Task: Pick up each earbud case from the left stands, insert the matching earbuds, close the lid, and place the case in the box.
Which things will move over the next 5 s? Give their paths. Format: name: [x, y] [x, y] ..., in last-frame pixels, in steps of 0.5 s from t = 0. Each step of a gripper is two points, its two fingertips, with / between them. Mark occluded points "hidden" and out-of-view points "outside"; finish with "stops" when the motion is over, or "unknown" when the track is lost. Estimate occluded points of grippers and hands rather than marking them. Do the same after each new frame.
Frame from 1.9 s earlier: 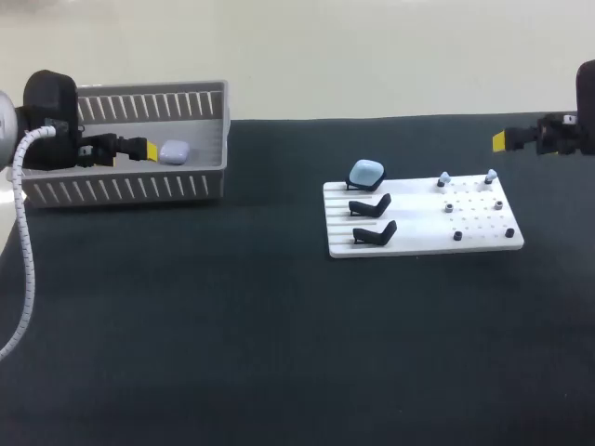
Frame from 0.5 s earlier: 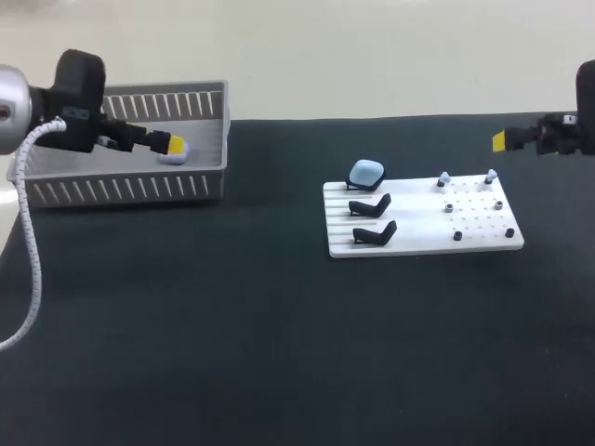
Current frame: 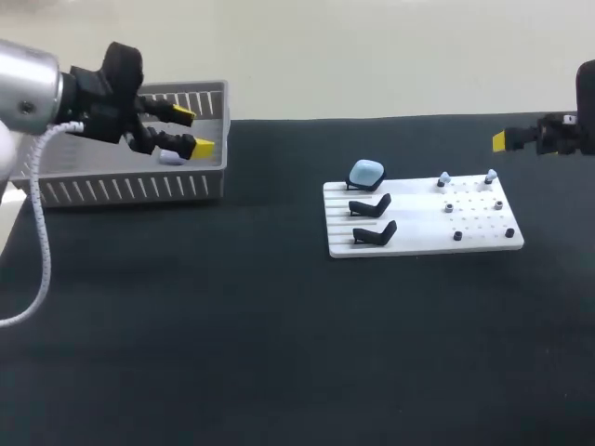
robot's left gripper: [191, 123]/[210, 151] [229, 129]/[236, 166] [250, 128]/[255, 164] [250, 127]/[255, 162] [273, 140]/[277, 177] [299, 144]/[302, 180] [321, 152]/[321, 187] [335, 161]/[335, 186] [344, 164]/[345, 182] [347, 165]/[347, 186] [347, 168]/[348, 188]

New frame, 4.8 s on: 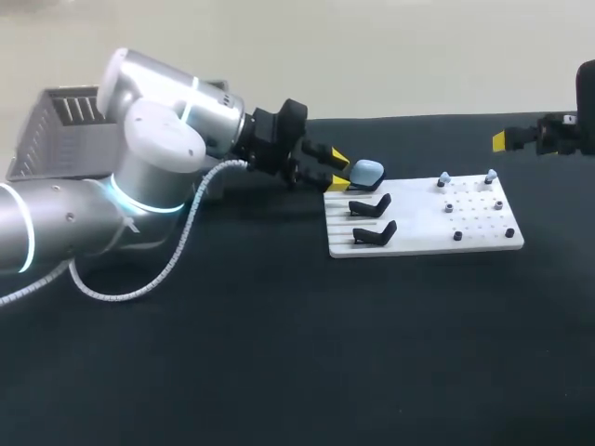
light blue earbud case: [366, 173] [366, 173] [366, 173] [366, 173] [365, 166] [363, 158] [361, 150] [362, 157] [363, 167] [367, 174] [367, 176]
robot's left gripper: [346, 167]/[347, 187] [350, 167]/[350, 187] [355, 169]/[355, 185] [358, 168]/[358, 184] [362, 169]/[362, 185] [365, 170]/[364, 182] [360, 152]/[359, 164] [359, 152]/[357, 165] [361, 165]/[360, 179] [364, 174]/[363, 188] [364, 173]/[363, 186]
robot's right gripper: [496, 146]/[537, 150] [496, 146]/[537, 150] [496, 146]/[537, 150] [496, 146]/[537, 150] [496, 146]/[537, 150] [496, 146]/[537, 150] [496, 146]/[537, 150] [496, 146]/[537, 150] [496, 146]/[537, 150] [496, 146]/[537, 150] [488, 155]/[528, 155]

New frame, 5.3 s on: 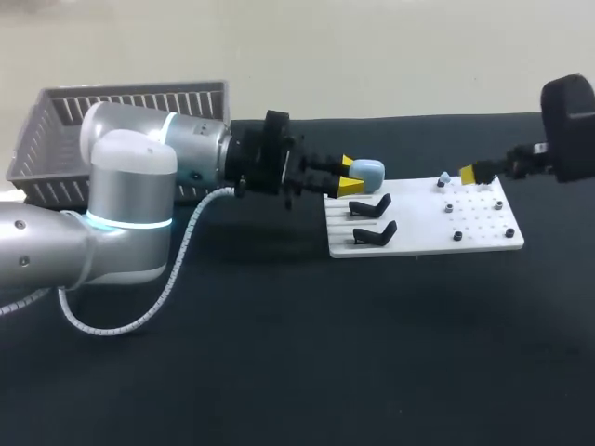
robot's right gripper: [465, 178]/[505, 171] [409, 200]/[451, 191] [379, 191]/[423, 184] [366, 186]/[409, 180] [370, 184]/[413, 180] [373, 179]/[416, 176] [379, 156]/[422, 149] [429, 178]/[477, 163] [462, 181]/[512, 156] [471, 185]/[517, 163] [479, 181]/[500, 171]

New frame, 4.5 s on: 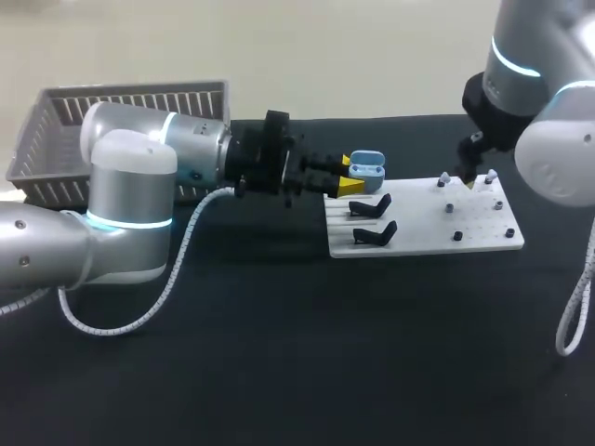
light blue earbud: [491, 176] [491, 176] [491, 176] [491, 176] [491, 176] [491, 176] [482, 176] [460, 176] [437, 176] [416, 176] [396, 174]
robot's right gripper: [471, 185]/[517, 163] [479, 181]/[500, 171] [483, 182]/[501, 173] [484, 183]/[502, 175] [485, 182]/[499, 175] [485, 180]/[500, 173] [488, 181]/[500, 176] [487, 175]/[496, 172] [453, 186]/[464, 185] [406, 179]/[418, 177] [403, 177]/[415, 176]

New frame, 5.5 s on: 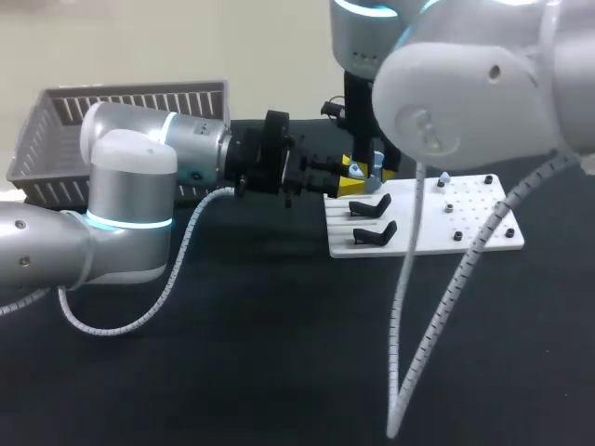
robot's right gripper: [375, 176]/[386, 179] [370, 167]/[382, 171] [376, 161]/[385, 166] [370, 161]/[379, 166] [369, 161]/[378, 166] [371, 161]/[379, 166] [373, 164]/[382, 168] [359, 157]/[388, 173] [377, 144]/[438, 164] [435, 133]/[493, 161] [432, 142]/[485, 164]

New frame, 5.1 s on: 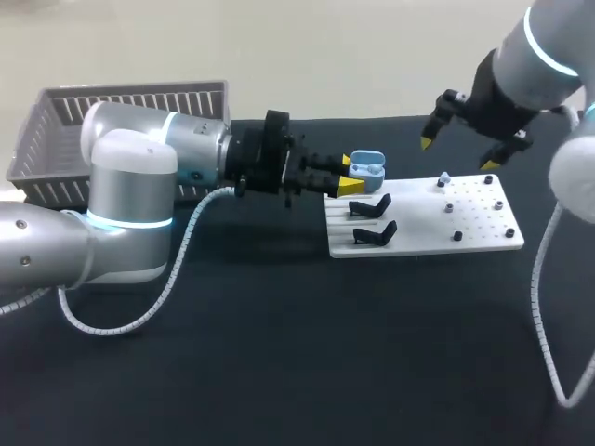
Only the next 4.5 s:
light blue earbud: [444, 177] [444, 177] [444, 177] [444, 177] [444, 177] [445, 177] [447, 172] [451, 157] [437, 151] [397, 159]
robot's right gripper: [429, 146]/[481, 165] [430, 162]/[470, 176] [439, 173]/[461, 182] [437, 177]/[457, 187] [441, 178]/[456, 186] [442, 179]/[455, 186] [442, 181]/[451, 185] [444, 166]/[453, 171] [441, 137]/[452, 142] [392, 157]/[404, 159]

